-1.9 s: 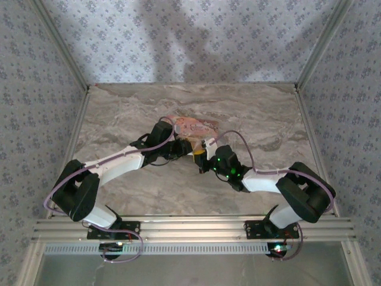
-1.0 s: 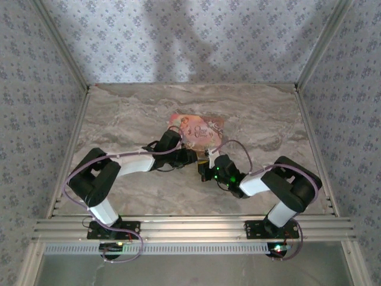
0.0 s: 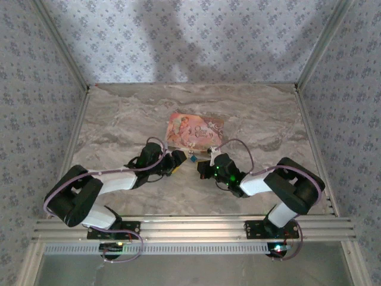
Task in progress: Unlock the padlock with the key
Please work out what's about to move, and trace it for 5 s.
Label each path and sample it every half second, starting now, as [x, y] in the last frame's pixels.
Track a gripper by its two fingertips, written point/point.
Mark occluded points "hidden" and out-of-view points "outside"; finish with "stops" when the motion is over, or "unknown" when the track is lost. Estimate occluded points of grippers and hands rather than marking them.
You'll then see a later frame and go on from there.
robot's left gripper: [180, 165]/[187, 157] [184, 163]/[189, 155] [187, 163]/[190, 157] [190, 160]/[192, 155] [191, 157]/[192, 155] [192, 156]/[193, 155] [192, 156]/[193, 156] [190, 158]/[190, 158] stops
robot's right gripper: [198, 163]/[198, 163] [195, 162]/[195, 162] [193, 162]/[194, 162] [193, 162]/[194, 162] [194, 161]/[195, 161] [196, 159]/[200, 160] [201, 154]/[213, 151] [194, 169]/[206, 148] [192, 178]/[198, 158] [193, 170]/[197, 159] [194, 167]/[198, 160]

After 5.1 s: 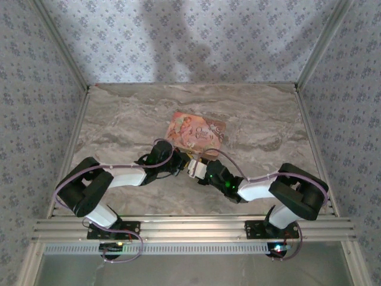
robot's left gripper: [191, 159]/[191, 159] [191, 159]/[191, 159] [191, 159]/[191, 159] [190, 159]/[191, 158] [191, 158]/[191, 158] [190, 160]/[191, 157] [179, 160]/[185, 150] [151, 146]/[161, 133] [154, 121]/[168, 112] [167, 116]/[181, 110] [165, 121]/[178, 115]

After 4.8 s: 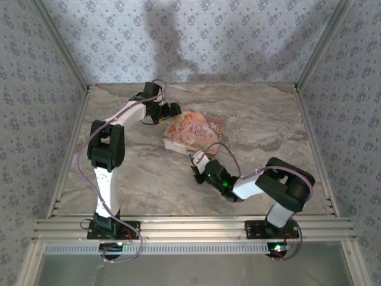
pink illustrated box: [195, 133] [189, 135] [187, 137] stops
robot's left gripper: [166, 120]/[179, 114] [158, 125]/[171, 118] [152, 132]/[165, 124] [149, 137]/[162, 128] [149, 138]/[161, 129] [148, 141]/[161, 132] stops
robot's right gripper: [193, 162]/[193, 162] [192, 164]/[192, 164] [193, 166]/[193, 166] [197, 165]/[197, 165] [200, 165]/[203, 164] [203, 162]/[208, 160] [195, 159]/[203, 156] [192, 157]/[199, 155] [192, 157]/[198, 156] stops

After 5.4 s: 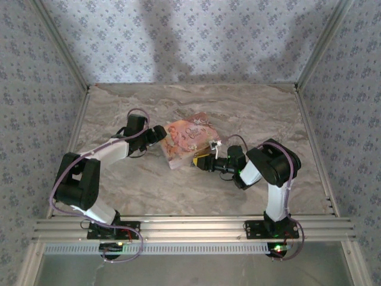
small blue padlock: [193, 163] [194, 163] [195, 163] [197, 162] [198, 161] [200, 160] [201, 159] [201, 159] [203, 157] [204, 155] [204, 153]
small silver key: [192, 166] [192, 167] [192, 167] [194, 166] [196, 165] [197, 164] [198, 163] [199, 163] [201, 161] [202, 159] [202, 157]
robot's left gripper: [150, 143]/[163, 134] [150, 143]/[163, 134] [150, 143]/[163, 134] [151, 143]/[164, 135] [151, 143]/[164, 135] [145, 145]/[161, 137] [173, 139]/[189, 137] [184, 147]/[199, 145] stops
robot's right gripper: [193, 159]/[197, 158] [195, 159]/[196, 159] [196, 159]/[196, 159] [199, 158]/[199, 158] [202, 155]/[202, 155] [203, 155]/[203, 155] [203, 155]/[203, 155] [203, 155]/[204, 155] [205, 153]/[206, 153] [206, 150]/[206, 150] [205, 149]/[205, 149]

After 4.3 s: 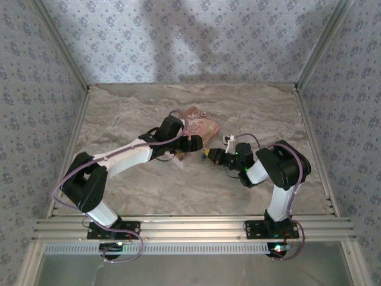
pink illustrated box: [188, 137] [187, 137] [186, 136] [186, 136] [185, 135] [185, 135] [185, 135] [181, 136] [177, 138] [174, 140] [173, 141]
small blue padlock: [204, 155] [204, 154] [204, 152] [204, 150] [204, 148] [204, 146] [204, 144] [199, 149] [193, 154] [189, 156] [189, 157]
small silver key: [202, 160] [202, 158] [202, 157] [202, 155] [202, 153] [203, 151] [203, 149] [197, 154] [192, 159] [188, 162] [189, 162]
robot's left gripper: [185, 147]/[201, 144] [185, 146]/[200, 144] [184, 146]/[199, 144] [184, 146]/[199, 144] [184, 146]/[199, 143] [184, 146]/[200, 143] [185, 146]/[200, 144] [183, 147]/[198, 145] [173, 148]/[189, 145] [177, 137]/[193, 134] [186, 134]/[201, 132]
robot's right gripper: [206, 151]/[206, 151] [205, 150]/[205, 150] [205, 147]/[206, 147] [205, 145]/[205, 145] [205, 143]/[205, 143] [205, 142]/[205, 142] [205, 139]/[205, 139] [210, 132]/[210, 132] [202, 148]/[206, 148] [192, 149]/[197, 146] [188, 152]/[192, 150]

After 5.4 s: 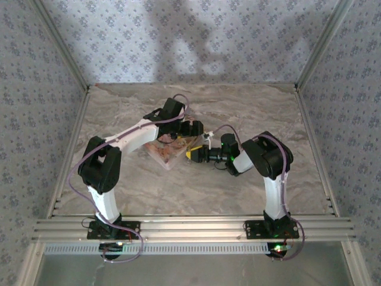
small blue padlock: [189, 158] [190, 158] [190, 157] [192, 157] [192, 157] [191, 156] [192, 153] [197, 146] [207, 145] [220, 148] [227, 168]
small silver key: [189, 163] [190, 162] [190, 162] [191, 162] [190, 162] [190, 161] [191, 158] [195, 151] [204, 150] [219, 154] [228, 174]
robot's left gripper: [186, 134]/[201, 132] [186, 134]/[201, 132] [186, 135]/[201, 132] [187, 135]/[203, 133] [187, 135]/[203, 134] [188, 135]/[204, 133] [188, 135]/[204, 133] [188, 136]/[204, 134] [187, 136]/[204, 134] [181, 126]/[199, 125] [151, 134]/[171, 130]
robot's right gripper: [186, 153]/[190, 151] [187, 153]/[189, 152] [189, 153]/[189, 153] [193, 152]/[193, 152] [193, 151]/[193, 151] [193, 151]/[193, 151] [195, 149]/[195, 149] [199, 138]/[200, 139] [210, 141]/[210, 142] [221, 143]/[222, 143] [228, 168]/[229, 168]

